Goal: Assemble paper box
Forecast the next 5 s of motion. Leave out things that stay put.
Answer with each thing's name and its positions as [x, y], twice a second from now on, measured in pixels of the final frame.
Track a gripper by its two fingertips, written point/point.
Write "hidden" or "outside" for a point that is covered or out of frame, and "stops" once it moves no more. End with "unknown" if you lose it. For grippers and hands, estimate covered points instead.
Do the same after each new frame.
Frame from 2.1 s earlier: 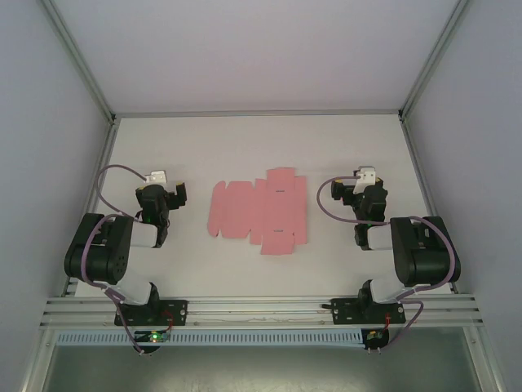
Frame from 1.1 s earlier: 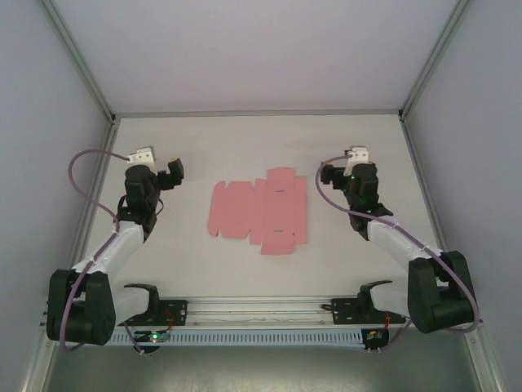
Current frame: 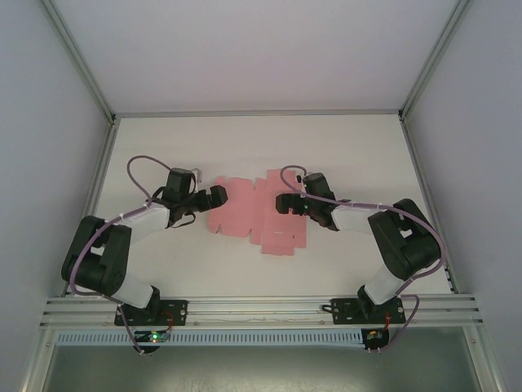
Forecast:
pink paper box: [261, 210] [262, 208] [260, 187] [261, 173] [261, 170] [259, 169] [268, 177] [258, 201] [259, 223] stops
robot's left gripper: [203, 200]/[225, 193] [226, 198]/[237, 194] [232, 180]/[233, 180] [225, 167]/[226, 167] [218, 168]/[218, 168] [215, 168]/[215, 168] [167, 193]/[194, 184] [166, 201]/[195, 193] [172, 201]/[201, 194] [193, 180]/[221, 175] [210, 182]/[236, 181]
robot's right gripper: [279, 199]/[303, 198] [280, 197]/[303, 197] [287, 182]/[309, 182] [308, 176]/[325, 174] [305, 181]/[311, 178] [308, 181]/[308, 181] [305, 193]/[305, 193] [295, 196]/[295, 196] [287, 191]/[287, 191] stops

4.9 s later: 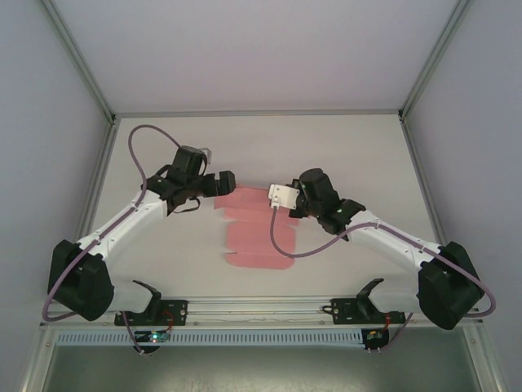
pink paper box: [260, 224] [260, 226] [263, 226] [259, 221] [255, 217] [253, 213] [249, 212] [249, 211] [249, 210] [251, 211] [256, 212]
robot's left gripper: [204, 182]/[232, 179] [217, 185]/[244, 187] [223, 184]/[251, 186] [225, 179]/[254, 175] [209, 181]/[240, 179] [193, 202]/[217, 199] [212, 194]/[224, 193] [221, 189]/[226, 189] [218, 187]/[224, 188] [227, 188]/[227, 188] [237, 190]/[237, 190]
robot's right gripper: [283, 189]/[283, 189] [283, 191]/[283, 191] [287, 196]/[287, 196] [283, 200]/[283, 200] [284, 192]/[284, 192] stops

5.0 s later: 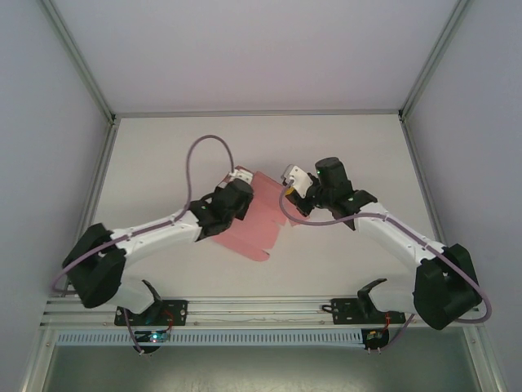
pink paper box: [256, 212] [263, 213] [263, 216] [259, 220] [261, 226] [263, 227] [263, 225] [263, 223] [265, 225] stops
robot's left gripper: [239, 191]/[239, 191] [250, 195]/[250, 195] [249, 198]/[257, 201] [213, 204]/[243, 211] [184, 199]/[214, 195] [175, 203]/[204, 196] [171, 205]/[197, 194] [190, 197]/[215, 191] [214, 195]/[233, 196] [222, 200]/[237, 204] [224, 206]/[239, 211]
robot's right gripper: [285, 190]/[285, 190] [291, 190]/[291, 190] [288, 191]/[288, 191] [281, 192]/[281, 191] [277, 193]/[277, 193] stops

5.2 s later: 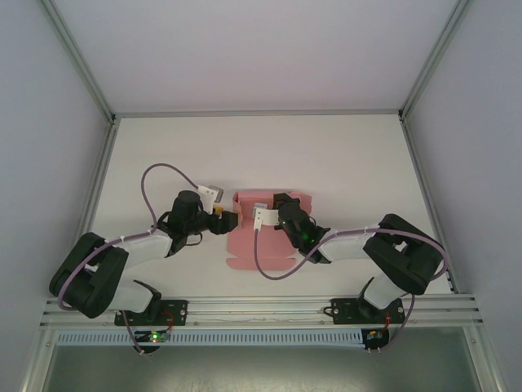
pink paper box: [266, 227] [264, 226] [262, 229] [260, 232] [259, 233] [259, 232] [260, 231] [259, 231] [255, 230] stops
robot's left gripper: [225, 208]/[239, 213] [230, 206]/[242, 212] [229, 206]/[242, 212] [232, 208]/[239, 210] [233, 204]/[234, 204] [232, 203]/[233, 203] [230, 204]/[235, 205] [231, 205]/[232, 205] [230, 204]/[231, 204] [228, 203]/[229, 203] [224, 204]/[225, 204]
robot's right gripper: [274, 194]/[274, 194] [273, 197]/[273, 197] [268, 205]/[269, 204] [269, 205]/[269, 205] [268, 206]/[268, 206] [267, 206]/[267, 206] [268, 206]/[268, 206] [266, 206]/[266, 206] [269, 215]/[274, 198] [285, 193]/[315, 172] [288, 197]/[315, 180]

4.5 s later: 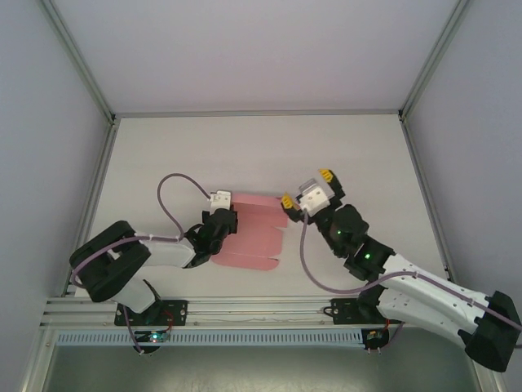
pink paper box: [250, 229] [252, 229] [253, 229] [254, 229] [254, 226] [250, 226] [248, 223] [248, 226] [249, 228] [245, 229] [240, 229]
robot's left gripper: [228, 203]/[229, 203] [224, 204]/[225, 204] [226, 205]/[227, 205] [229, 204]/[231, 204] [228, 204]/[229, 204] [220, 204]/[221, 204] [217, 203]/[218, 203] [218, 205]/[219, 205] [220, 207]/[221, 207] [219, 209]/[220, 209] [212, 210]/[213, 210]
robot's right gripper: [288, 191]/[318, 171] [287, 198]/[314, 181] [272, 210]/[294, 189] [267, 200]/[292, 182] [278, 192]/[306, 180] [292, 213]/[318, 204] [287, 219]/[313, 210] [282, 210]/[307, 199] [279, 205]/[305, 192] [264, 212]/[287, 198] [258, 207]/[284, 194]

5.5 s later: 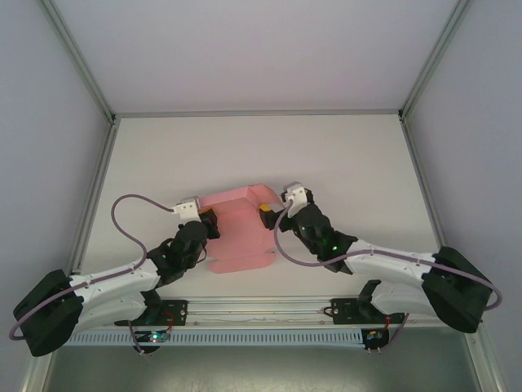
pink paper box: [240, 226] [240, 228] [244, 228] [245, 229] [243, 231] [240, 233] [240, 232] [244, 231] [249, 229] [249, 221] [250, 223]
robot's left gripper: [210, 208]/[211, 208] [209, 209]/[210, 209] [216, 209]/[217, 209] [220, 207]/[221, 207] [220, 207]/[221, 207] [218, 208]/[219, 208] [217, 209]/[218, 209] [219, 210]/[220, 209] [221, 210]/[222, 210] stops
robot's right gripper: [264, 202]/[291, 190] [301, 194]/[329, 185] [295, 195]/[319, 187] [280, 202]/[299, 191] [269, 210]/[285, 196] [261, 215]/[275, 198] [260, 218]/[274, 200] [255, 218]/[265, 203] [261, 199]/[263, 197] [268, 184]/[269, 183] [273, 186]/[274, 186]

